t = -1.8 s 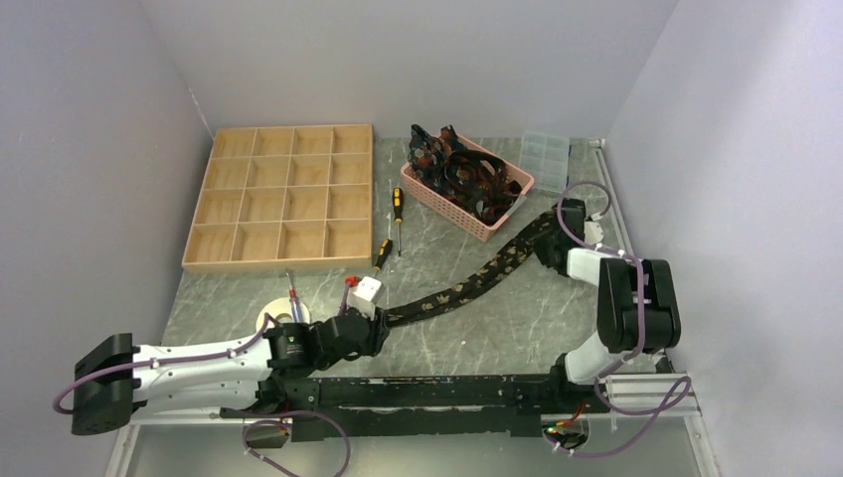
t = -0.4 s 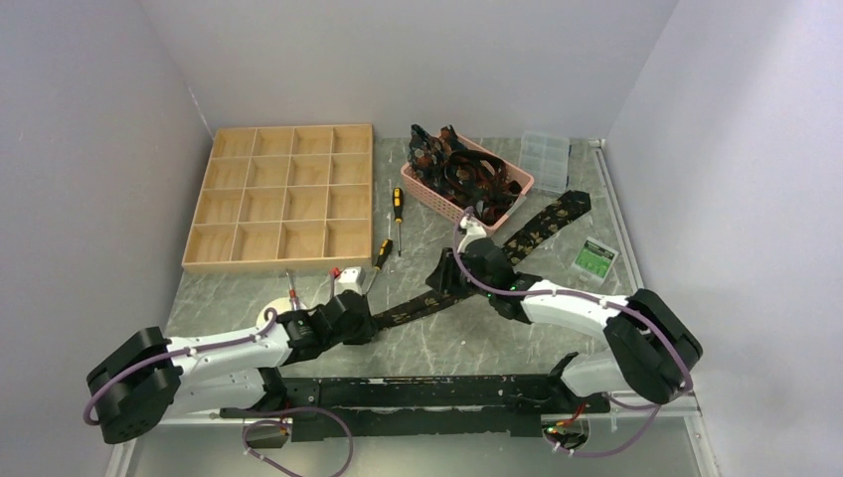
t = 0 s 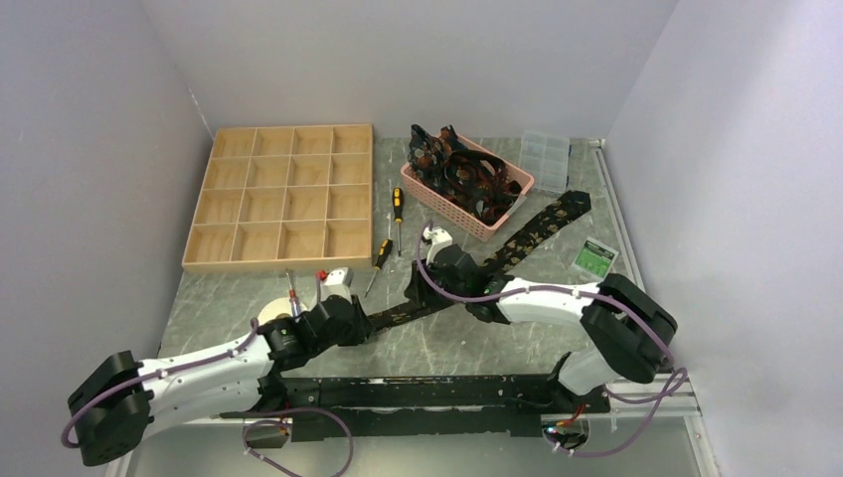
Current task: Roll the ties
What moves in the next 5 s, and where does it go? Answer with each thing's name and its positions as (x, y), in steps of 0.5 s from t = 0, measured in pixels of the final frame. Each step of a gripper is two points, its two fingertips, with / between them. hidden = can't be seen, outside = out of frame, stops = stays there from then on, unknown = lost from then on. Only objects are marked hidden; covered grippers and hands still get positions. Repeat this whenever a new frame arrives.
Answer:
robot's right gripper: (406, 293)/(416, 289) (403, 304)/(412, 300) (402, 311)/(410, 307) (403, 311)/(411, 307) (403, 311)/(411, 307) (391, 310)/(402, 304) (412, 305)/(432, 297) (421, 302)/(424, 301) (424, 304)/(427, 302) (427, 317)/(444, 310) (428, 317)/(438, 313)

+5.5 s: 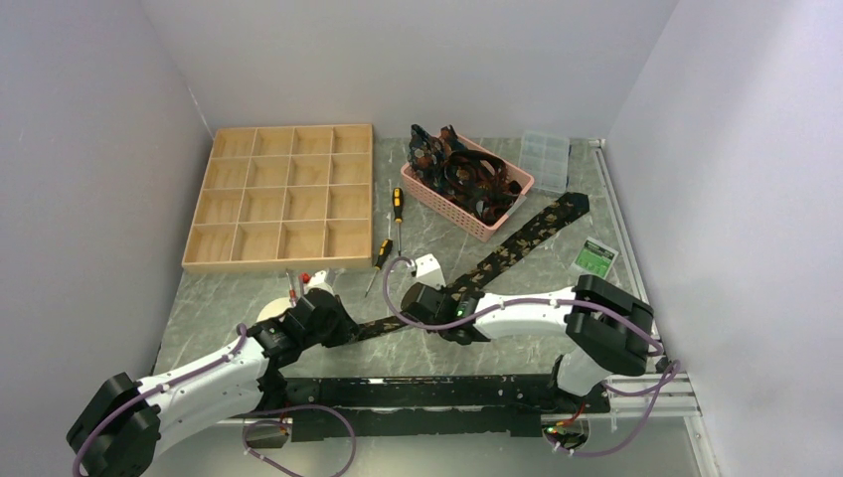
black tie with gold floral pattern: (487, 271) (486, 270) (483, 270) (483, 270) (483, 270) (483, 270) (482, 270) (480, 272) (475, 275) (471, 277) (466, 278)
robot's right gripper: (432, 311)/(433, 311) (430, 300)/(434, 299) (466, 269)/(484, 269) (543, 249)/(560, 266) (552, 220)/(569, 240) (554, 213)/(572, 229) (563, 218)/(565, 220) (551, 223)/(575, 246) (525, 224)/(548, 247) (541, 235)/(547, 241) (550, 237)/(551, 237)

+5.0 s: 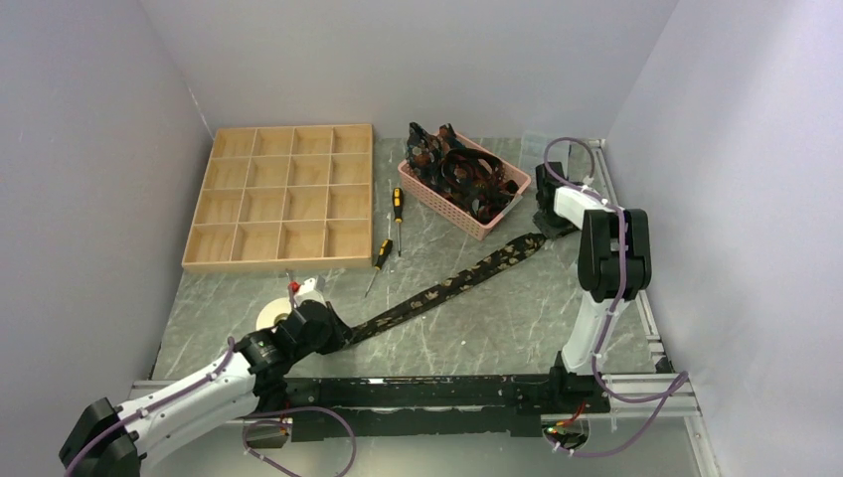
black tie with gold floral pattern: (466, 278) (470, 273) (471, 272) (474, 268) (476, 265) (479, 264) (481, 263) stops
robot's left gripper: (352, 333)/(353, 333) (351, 325)/(351, 325) (349, 324)/(349, 323) (347, 326)/(347, 326) (345, 327)/(345, 327) (343, 327)/(344, 327) (343, 327)/(343, 327) (342, 327)/(342, 327) (340, 328)/(341, 328) (347, 313)/(348, 313) (366, 304)/(366, 304)
robot's right gripper: (549, 237)/(550, 238) (558, 236)/(558, 236) (561, 236)/(561, 236) (549, 221)/(561, 234) (530, 221)/(550, 240) (424, 244)/(429, 244) (371, 294)/(373, 294) (374, 314)/(375, 313) stops

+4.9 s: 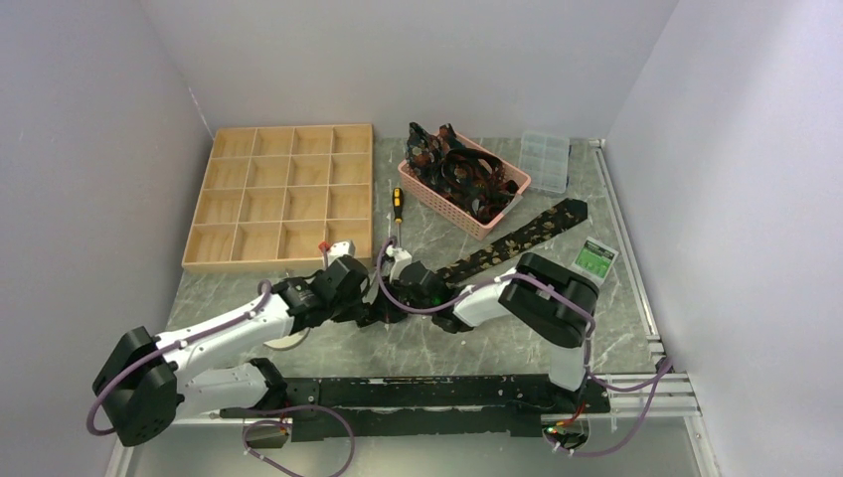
robot's left gripper: (362, 309)/(363, 309) (364, 297)/(364, 297) (347, 304)/(347, 304) (355, 296)/(356, 296) (370, 294)/(370, 294) (387, 298)/(387, 298) (382, 299)/(398, 301) (370, 294)/(399, 294) (338, 324)/(365, 313) (349, 321)/(372, 308) (349, 323)/(369, 309)
robot's right gripper: (368, 313)/(370, 312) (368, 314)/(370, 313) (352, 322)/(354, 322) (373, 316)/(376, 316) (408, 302)/(413, 301) (424, 301)/(429, 300) (425, 303)/(433, 301) (406, 305)/(425, 299) (387, 309)/(405, 303) (386, 302)/(404, 297) (386, 298)/(398, 295)

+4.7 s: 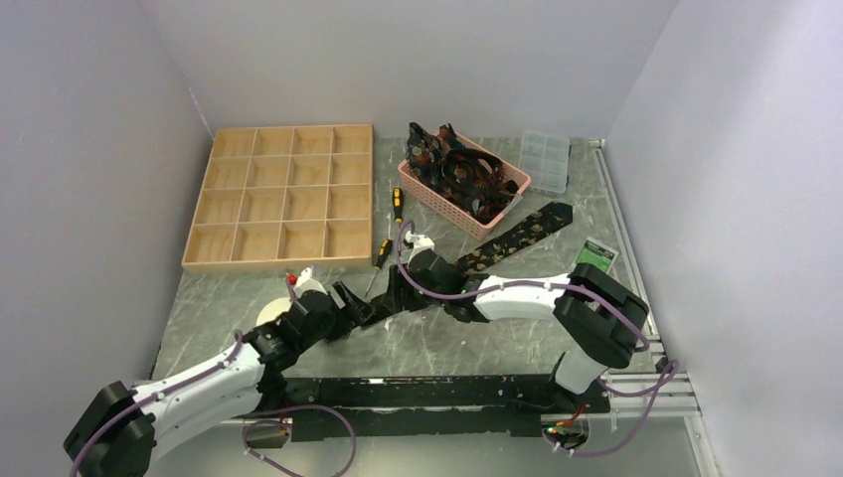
black tie with gold floral pattern: (474, 262) (474, 262) (474, 262) (474, 262) (474, 262) (464, 264) (456, 270) (453, 280) (449, 290) (449, 297) (450, 300)
robot's left gripper: (351, 321)/(373, 307) (349, 324)/(369, 310) (351, 323)/(369, 309) (354, 320)/(368, 308) (362, 314)/(364, 313) (345, 317)/(346, 317) (328, 314)/(329, 313) stops
robot's right gripper: (384, 301)/(402, 296) (387, 301)/(395, 299) (379, 302)/(382, 301) (378, 307)/(381, 306) (378, 307)/(381, 306) (383, 294)/(399, 287) (422, 265)/(434, 264) (434, 283)/(444, 285) (458, 272)/(472, 277) (493, 247)/(505, 256) (505, 263)/(519, 274)

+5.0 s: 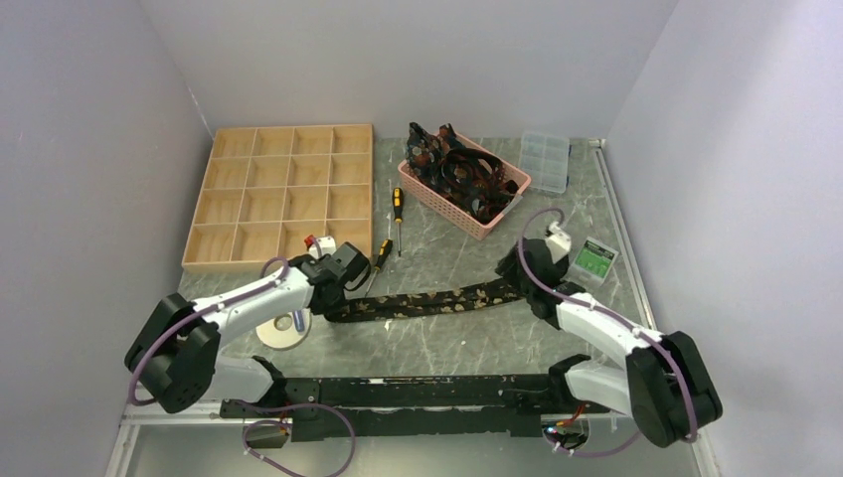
black tie with gold floral pattern: (450, 300) (454, 297) (456, 295) (458, 296) (460, 296) (461, 295) (461, 295) (461, 295) (463, 295) (466, 294) (470, 293)
robot's left gripper: (326, 307)/(327, 306) (327, 308)/(328, 307) (324, 313)/(324, 313) (324, 314)/(325, 313) (323, 315)/(324, 315) (325, 310)/(326, 310) (325, 311)/(326, 310) (327, 311)/(328, 310) (343, 310)/(344, 310) (352, 308)/(353, 308) (360, 311)/(361, 311)
robot's right gripper: (500, 261)/(515, 271) (401, 285)/(418, 283) (381, 294)/(395, 287) (380, 307)/(387, 301) (388, 301)/(400, 294) (361, 301)/(367, 301) (344, 309)/(351, 309) (339, 313)/(345, 314) (342, 320)/(347, 320) (357, 321)/(364, 322) (391, 316)/(400, 317)

